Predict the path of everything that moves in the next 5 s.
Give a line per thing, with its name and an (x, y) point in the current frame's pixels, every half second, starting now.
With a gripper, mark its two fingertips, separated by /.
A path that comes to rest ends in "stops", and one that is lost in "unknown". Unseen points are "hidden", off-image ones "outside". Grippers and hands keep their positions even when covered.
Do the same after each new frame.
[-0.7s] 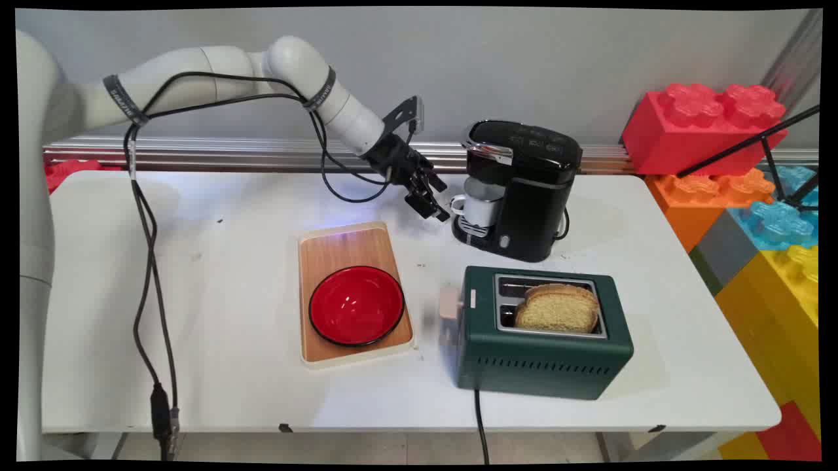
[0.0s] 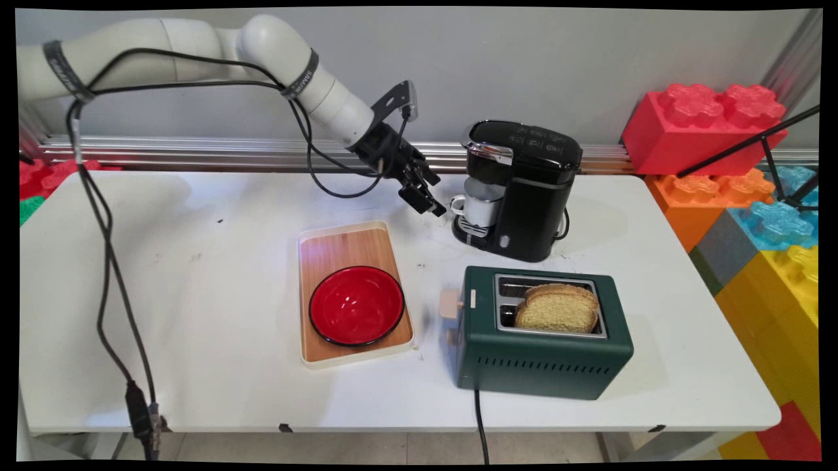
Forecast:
black robot gripper: (444, 213)/(437, 182) (441, 221)/(433, 186) (437, 230)/(429, 190) (432, 247)/(426, 201) (426, 271)/(424, 218) (430, 276)/(432, 244) (434, 277)/(435, 256) (437, 278)/(439, 266) (439, 281)/(441, 276) (443, 287)/(445, 282) (450, 292)/(452, 287)

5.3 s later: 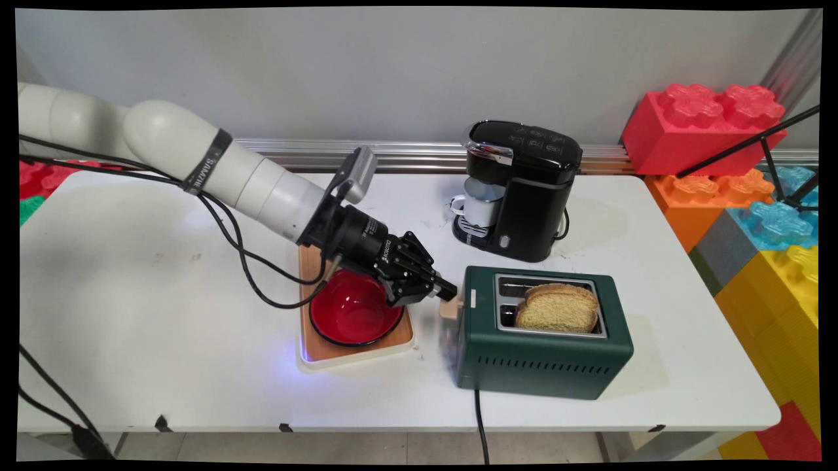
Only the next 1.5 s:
beige toaster lever: (449, 305) (449, 308) (448, 315) (446, 323)
black robot gripper: (453, 294)/(454, 289) (454, 300)/(457, 295) (454, 307)/(456, 302) (448, 315)/(450, 310)

